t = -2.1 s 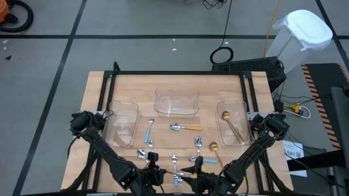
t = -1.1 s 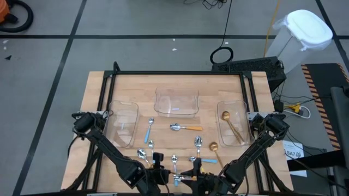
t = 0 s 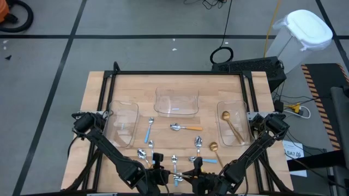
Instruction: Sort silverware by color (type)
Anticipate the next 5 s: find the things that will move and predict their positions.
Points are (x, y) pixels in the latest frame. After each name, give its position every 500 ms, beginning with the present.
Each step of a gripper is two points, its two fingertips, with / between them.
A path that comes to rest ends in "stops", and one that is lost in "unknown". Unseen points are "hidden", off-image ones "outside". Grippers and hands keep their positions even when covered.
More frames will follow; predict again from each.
gold spoon: (175, 174) (175, 174) (178, 163) (181, 153) (191, 142) (202, 130) (211, 123) (216, 120) (221, 117) (214, 115) (208, 121)
robot's left gripper: (170, 172)/(170, 172) (170, 172)/(170, 172) (172, 165)/(172, 172) (168, 171)/(168, 178) (167, 171)/(166, 178) (169, 168)/(168, 175) (169, 168)/(168, 175) (172, 163)/(172, 170) stops
robot's right gripper: (182, 177)/(182, 174) (182, 176)/(182, 176) (185, 173)/(184, 173) (193, 158)/(193, 157) (210, 134)/(210, 133) (216, 132)/(216, 131) (223, 126)/(223, 126) (234, 122)/(234, 122) (235, 119)/(235, 118) (232, 117)/(232, 117) (225, 125)/(225, 125)

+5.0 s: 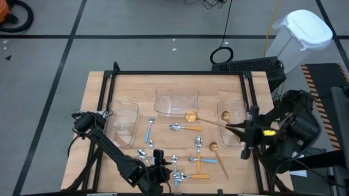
gold spoon: (208, 121) (218, 124) (222, 111) (214, 103) (211, 98) (209, 94) (208, 89) (219, 104) (225, 115) (228, 116) (230, 114)
robot's left gripper: (172, 163)/(172, 170) (172, 164)/(172, 171) (172, 164)/(172, 171) (174, 156)/(174, 163) (178, 146)/(178, 153) (175, 148)/(175, 155) (171, 155)/(171, 162) stops
robot's right gripper: (225, 125)/(225, 125) (232, 126)/(233, 125) (235, 113)/(235, 113) (228, 109)/(228, 109) (212, 110)/(212, 110) (209, 94)/(209, 94) (219, 99)/(219, 98) (229, 111)/(229, 111) (237, 116)/(238, 115) (240, 116)/(240, 116) (242, 111)/(242, 110)

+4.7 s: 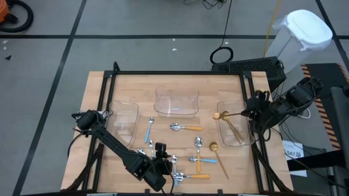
gold spoon: (228, 115) (231, 114) (234, 113) (235, 116) (235, 119) (230, 123) stops
robot's left gripper: (172, 155)/(171, 162) (172, 155)/(171, 162) (172, 155)/(171, 162) (172, 156)/(172, 163) (172, 156)/(172, 163) (174, 156)/(173, 163) (172, 159)/(172, 166) (172, 169)/(172, 176) (173, 170)/(174, 177) (177, 163)/(177, 170) (178, 162)/(178, 169)
robot's right gripper: (241, 114)/(241, 114) (243, 113)/(243, 112) (246, 112)/(246, 112) (245, 114)/(245, 114) (245, 119)/(246, 115) (234, 126)/(236, 122) (211, 136)/(212, 132) (205, 154)/(206, 149) (210, 162)/(210, 157) (226, 172)/(227, 168) (219, 170)/(222, 165)

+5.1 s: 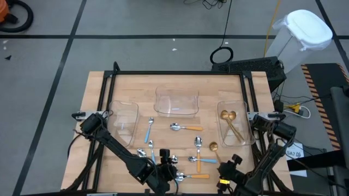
gold spoon: (219, 158) (219, 158) (216, 160) (216, 161) (214, 162) (214, 162) (213, 163) (215, 160) (216, 154) (223, 134) (231, 124)
robot's right gripper: (218, 168)/(221, 164) (219, 165)/(222, 163) (222, 164)/(222, 164) (219, 165)/(219, 165) (212, 162)/(214, 160) (211, 160)/(213, 158) (212, 158)/(212, 157) (213, 157)/(213, 157) (213, 154)/(214, 153) (224, 128)/(224, 128) (230, 119)/(231, 119)

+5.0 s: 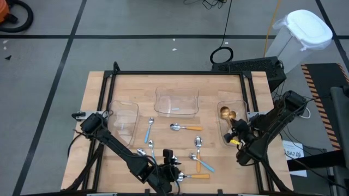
robot's left gripper: (181, 163)/(181, 170) (181, 163)/(181, 170) (181, 163)/(181, 170) (181, 163)/(181, 170) (181, 163)/(181, 170) (181, 163)/(181, 170) (178, 161)/(178, 167) (168, 143)/(171, 149) (155, 142)/(160, 145) (153, 151)/(159, 153) (151, 153)/(156, 155)
robot's right gripper: (230, 119)/(231, 119) (231, 119)/(232, 118) (231, 119)/(231, 119) (231, 119)/(231, 119) (230, 119)/(231, 119) (229, 120)/(232, 118) (216, 134)/(218, 130) (209, 148)/(210, 144) (209, 154)/(209, 149) (207, 155)/(208, 151) (206, 155)/(207, 151)

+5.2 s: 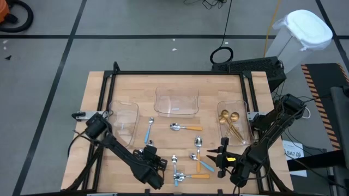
blue-handled spoon: (153, 153) (153, 153) (155, 153) (156, 153) (158, 152) (162, 148) (167, 142) (168, 129) (171, 114) (174, 104) hidden
robot's left gripper: (151, 153)/(156, 155) (150, 153)/(156, 155) (155, 155)/(156, 155) (156, 154)/(157, 154) (158, 153)/(158, 153) (160, 149)/(160, 149) (168, 142)/(169, 142) (165, 126)/(166, 127) (169, 111)/(169, 112) (176, 104)/(176, 105) (179, 99)/(179, 100)
robot's right gripper: (206, 155)/(207, 151) (206, 155)/(207, 151) (206, 155)/(207, 151) (206, 155)/(207, 151) (206, 155)/(207, 151) (206, 154)/(207, 150) (205, 148)/(205, 144) (203, 143)/(204, 140) (203, 144)/(203, 140) (203, 148)/(204, 144) (204, 148)/(205, 144)

